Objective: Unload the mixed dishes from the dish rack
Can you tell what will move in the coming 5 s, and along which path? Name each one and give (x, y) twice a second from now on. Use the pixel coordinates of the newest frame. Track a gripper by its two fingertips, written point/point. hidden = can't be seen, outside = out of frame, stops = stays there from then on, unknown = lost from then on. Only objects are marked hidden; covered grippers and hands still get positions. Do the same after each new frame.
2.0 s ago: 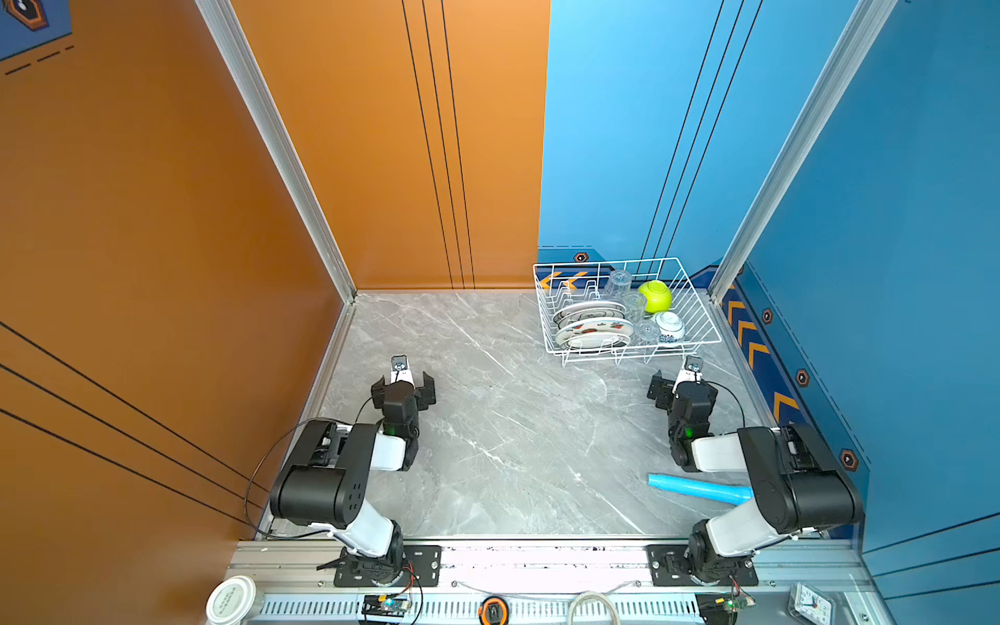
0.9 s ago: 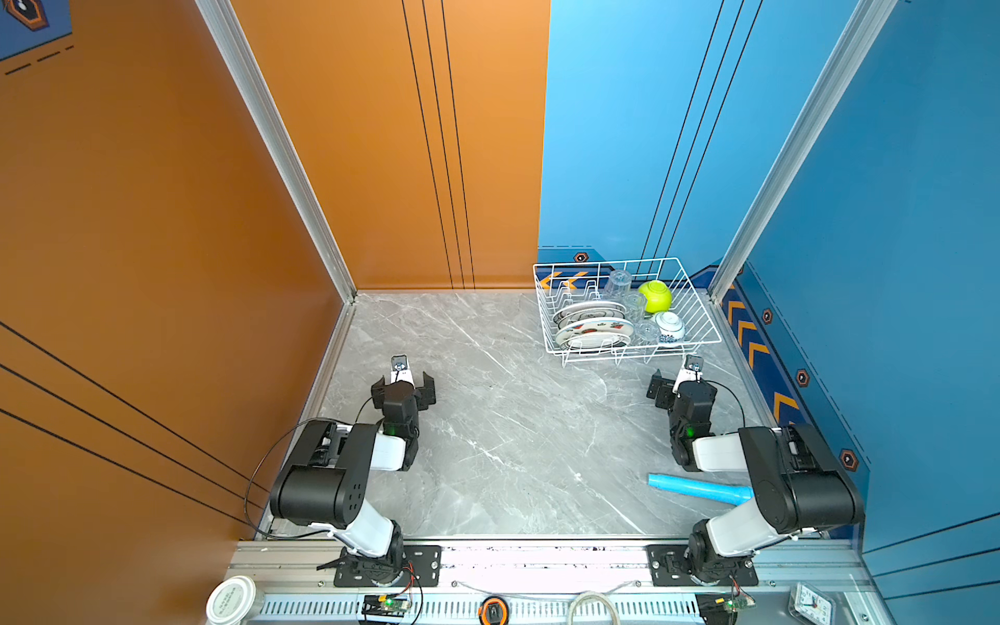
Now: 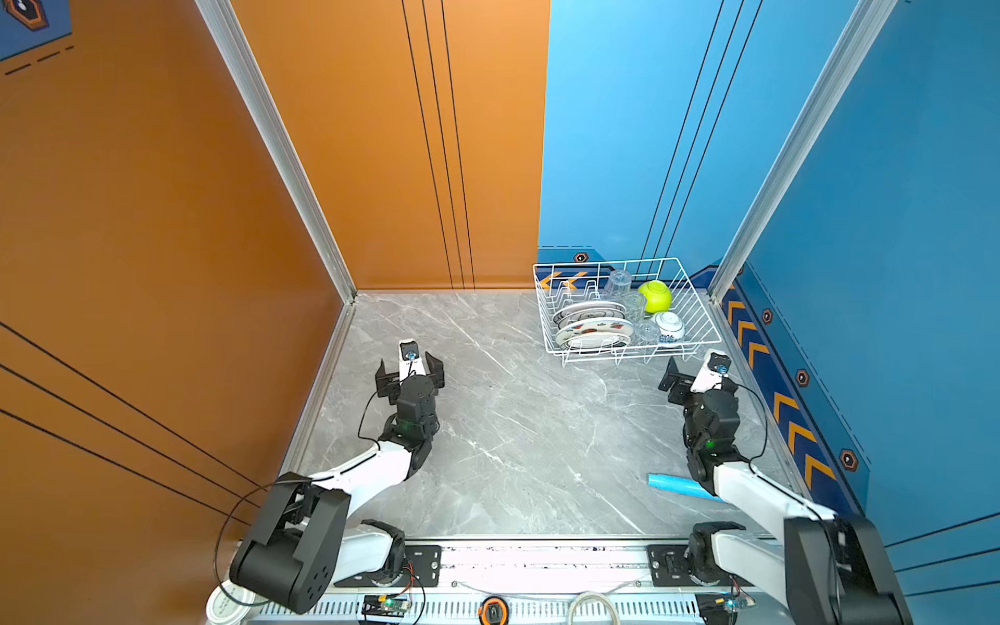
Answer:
white wire dish rack: (623, 311) (623, 311) (623, 311) (623, 311) (623, 311) (623, 311) (617, 312) (606, 321) (596, 335) (590, 352) (587, 362)
green-rimmed white plate: (592, 325) (592, 325) (592, 325) (592, 325) (592, 325) (595, 325) (587, 327) (577, 336) (569, 354) (565, 380) (562, 394)
watermelon-pattern plate: (594, 336) (594, 336) (594, 336) (594, 336) (594, 336) (595, 336) (587, 339) (577, 349) (571, 368) (566, 393) (562, 406)
dark-rimmed plate: (589, 312) (589, 312) (589, 312) (589, 312) (591, 312) (592, 312) (584, 314) (573, 323) (565, 341) (560, 362) (556, 373)
lime green bowl: (655, 297) (655, 297) (655, 297) (655, 297) (655, 297) (655, 297) (652, 298) (640, 305) (629, 316) (626, 332) (625, 341)
blue and white bowl: (667, 327) (667, 327) (667, 327) (667, 327) (667, 327) (667, 327) (661, 330) (651, 336) (643, 348) (642, 368) (639, 378)
clear drinking glass: (619, 284) (619, 284) (619, 284) (619, 284) (619, 284) (619, 284) (614, 286) (602, 293) (592, 305) (588, 321) (586, 330)
robot's left gripper: (385, 362)/(427, 354) (452, 337)/(495, 337) (510, 339)/(545, 339) (527, 339)/(548, 337) (535, 339)/(550, 338) (541, 339)/(548, 338) (534, 338)/(538, 338) (523, 351)/(527, 350) (517, 375)/(521, 375) (511, 400)/(516, 400) (489, 412)/(512, 416)
robot's right gripper: (672, 359)/(715, 369) (657, 366)/(699, 374) (643, 379)/(677, 392) (641, 391)/(674, 405) (650, 399)/(684, 415) (649, 401)/(686, 419) (650, 401)/(687, 419) (649, 398)/(686, 415) (643, 398)/(680, 413) (632, 402)/(669, 416) (615, 407)/(652, 418)

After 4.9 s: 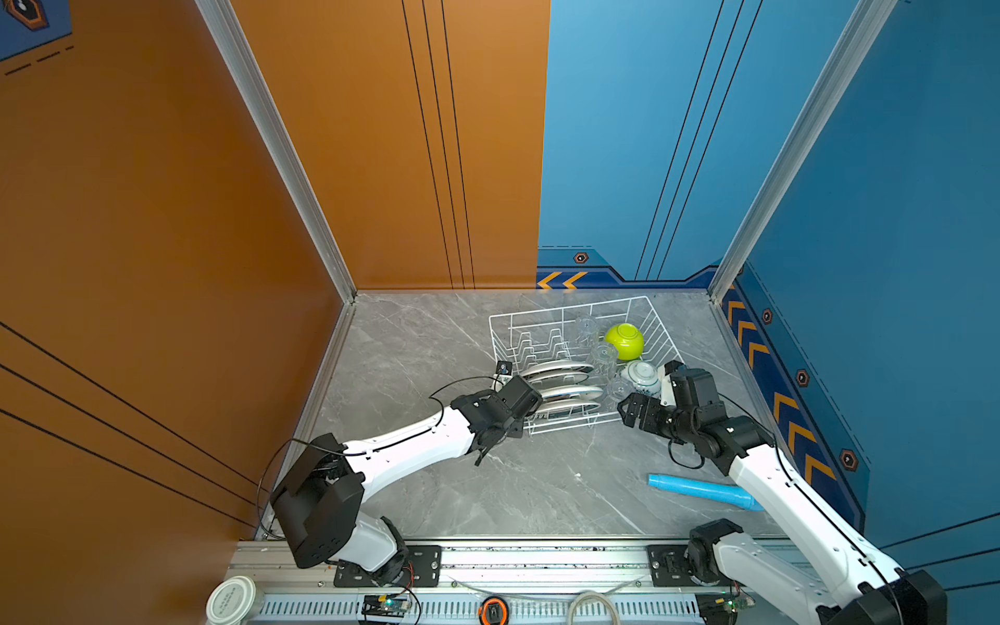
watermelon-pattern plate: (562, 406) (562, 406) (562, 406) (562, 406) (559, 404) (556, 403) (556, 403) (555, 403) (555, 403) (553, 403) (543, 399)
robot's left gripper: (494, 412)/(512, 414) (482, 410)/(514, 420) (522, 413)/(541, 428) (530, 413)/(552, 432) (501, 408)/(528, 427) (492, 406)/(521, 423) (488, 404)/(517, 420) (483, 402)/(513, 417) (476, 402)/(506, 415) stops
robot's right gripper: (619, 407)/(655, 418) (612, 403)/(648, 414) (618, 404)/(651, 413) (587, 416)/(615, 408) (571, 410)/(591, 395) (568, 407)/(580, 395) (565, 409)/(573, 397) (562, 408)/(568, 397) (564, 411)/(570, 402) (562, 406)/(567, 397) (562, 399)/(563, 396)

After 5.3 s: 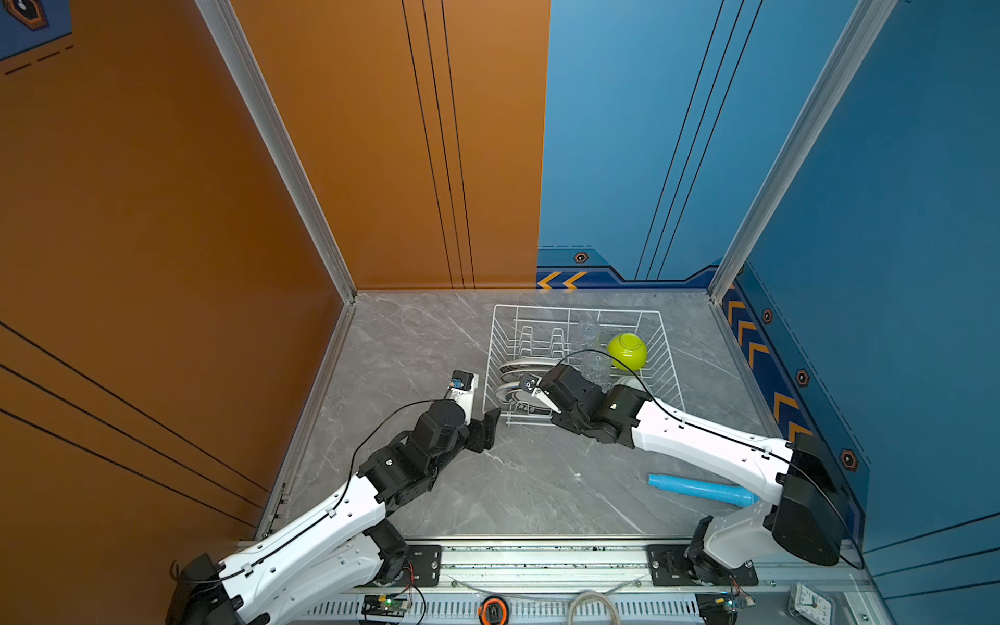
green-rimmed white plate: (539, 386) (539, 383) (548, 376) (557, 369) (566, 359) (574, 351) (583, 339) (603, 322) (603, 321) (599, 315) (591, 312)
watermelon-pattern plate: (537, 397) (536, 389) (537, 380) (537, 371) stops
dark-rimmed plate: (539, 370) (539, 370) hidden hidden hidden hidden hidden (545, 344) stops
robot's left gripper: (468, 402)/(498, 411) (466, 400)/(497, 407) (470, 402)/(500, 409) (477, 397)/(507, 404) (488, 388)/(517, 395) (492, 384)/(522, 391) (499, 381)/(528, 388) (503, 375)/(535, 383) (506, 361)/(540, 367) (519, 340)/(548, 336) (530, 326)/(555, 325)
robot's right gripper: (563, 396)/(565, 393) (570, 390)/(571, 387) (578, 376)/(580, 374) (589, 368)/(590, 366) (599, 360)/(601, 358) (608, 354)/(610, 352) (617, 343)/(620, 342) (631, 330)/(634, 329) (631, 329)/(634, 329) (630, 327)/(633, 326) (624, 325)/(626, 324)

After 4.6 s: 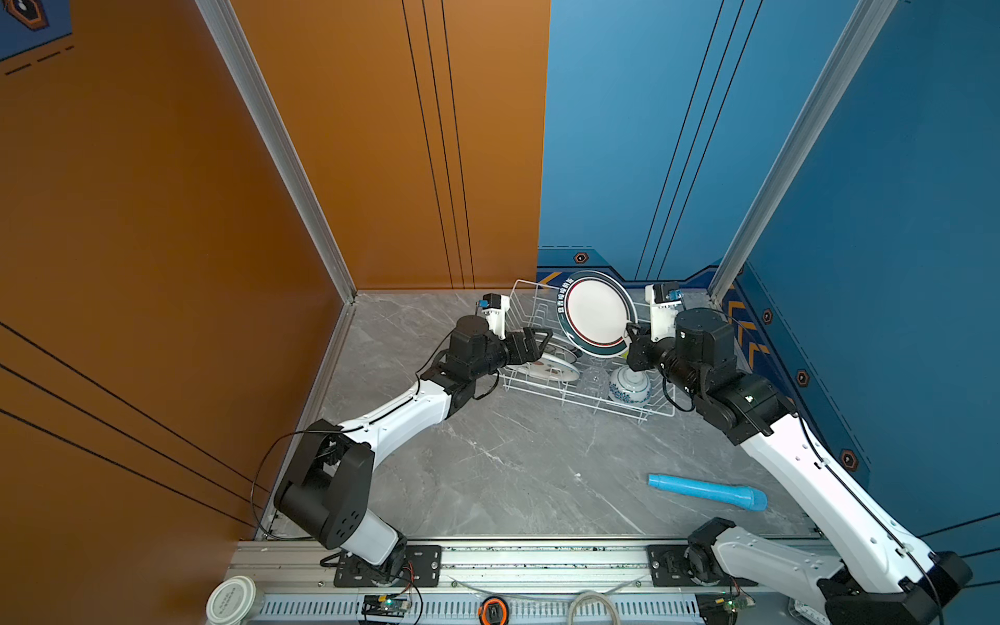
green-rimmed white plate: (597, 312) (589, 311) (581, 307) (574, 307) (573, 305) (574, 306) (571, 312) (543, 311) (502, 310) (447, 331) (408, 362)
robot's left gripper: (524, 335)/(551, 332) (531, 322)/(556, 321) (540, 318)/(556, 318) (544, 316)/(554, 316) (547, 315)/(551, 314) (548, 310)/(549, 310) (545, 317)/(547, 317) (530, 320)/(532, 320) (479, 315)/(481, 314) (420, 337)/(422, 336) (389, 374)/(390, 372)
robot's right gripper: (628, 325)/(631, 325) (622, 324)/(624, 324) (614, 322)/(615, 322) (607, 321)/(608, 321) (604, 326)/(605, 326) (607, 320)/(608, 321) (601, 326)/(611, 328) (599, 323)/(615, 326) (605, 336)/(630, 339) (612, 364)/(639, 369) (612, 371)/(640, 376)

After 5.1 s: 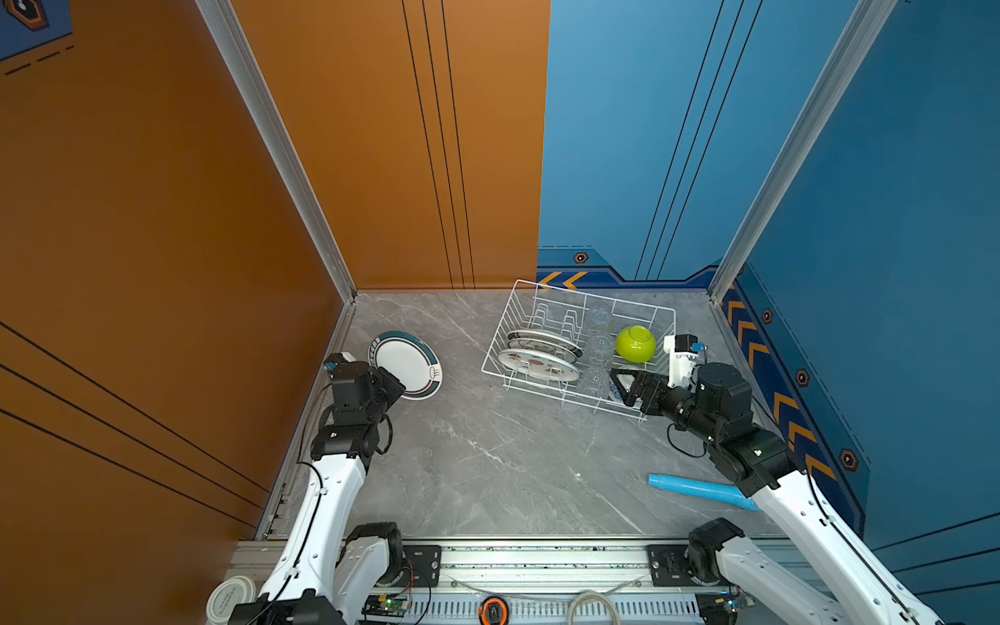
green-rimmed white plate: (405, 366) (414, 380) (420, 383) (422, 384) (430, 390) stops
robot's left gripper: (389, 378)/(391, 376) (399, 391)/(400, 389) (406, 394)/(407, 393) (406, 396)/(408, 394) (402, 408)/(415, 389) (398, 413)/(420, 385) (411, 410)/(438, 387) (427, 413)/(460, 400) (424, 408)/(459, 397) stops
robot's right gripper: (611, 373)/(639, 377) (611, 376)/(639, 381) (608, 377)/(637, 382) (609, 377)/(638, 382) (609, 379)/(638, 385) (607, 382)/(637, 388) (572, 389)/(607, 384) (538, 377)/(567, 365) (531, 362)/(554, 348) (527, 363)/(545, 350) (536, 359)/(546, 351)

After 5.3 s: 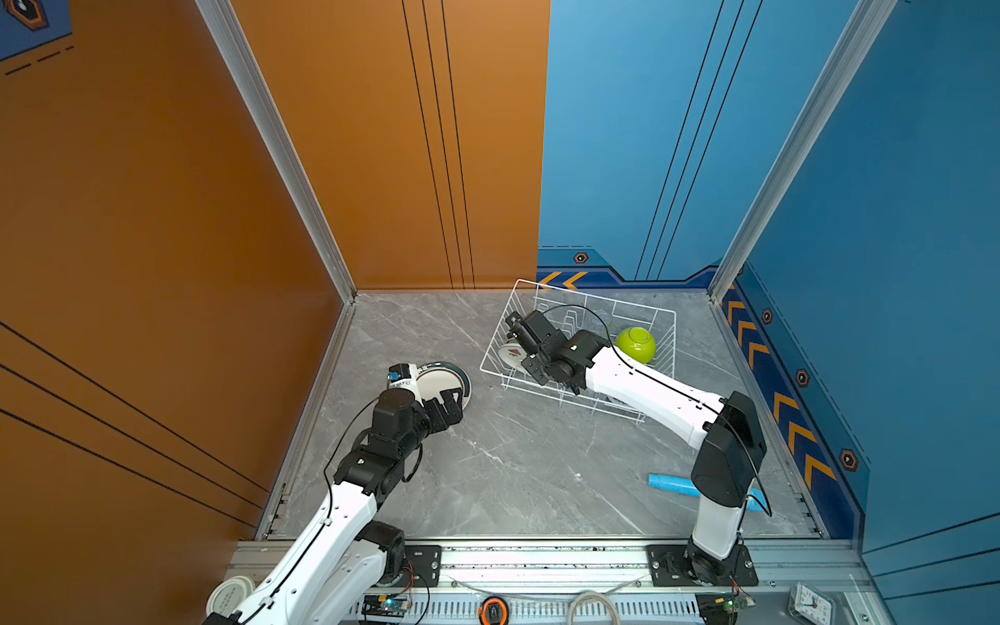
watermelon-pattern plate: (537, 362) (537, 362) (537, 358) (538, 352) (542, 346) (551, 343) (561, 341) (564, 338) stops
robot's left gripper: (427, 402)/(461, 391) (430, 403)/(464, 393) (432, 404)/(466, 393) (436, 396)/(471, 386) (439, 391)/(474, 381) (446, 381)/(481, 372) (468, 373)/(500, 363) (493, 372)/(524, 362) (510, 365)/(537, 355) (520, 353)/(540, 344) (525, 341)/(537, 334)
robot's right gripper: (540, 356)/(547, 350) (545, 356)/(550, 350) (548, 352)/(553, 347) (556, 337)/(561, 333) (565, 325)/(569, 323) (579, 323)/(582, 322) (595, 325)/(598, 325) (599, 323)/(602, 322) stops

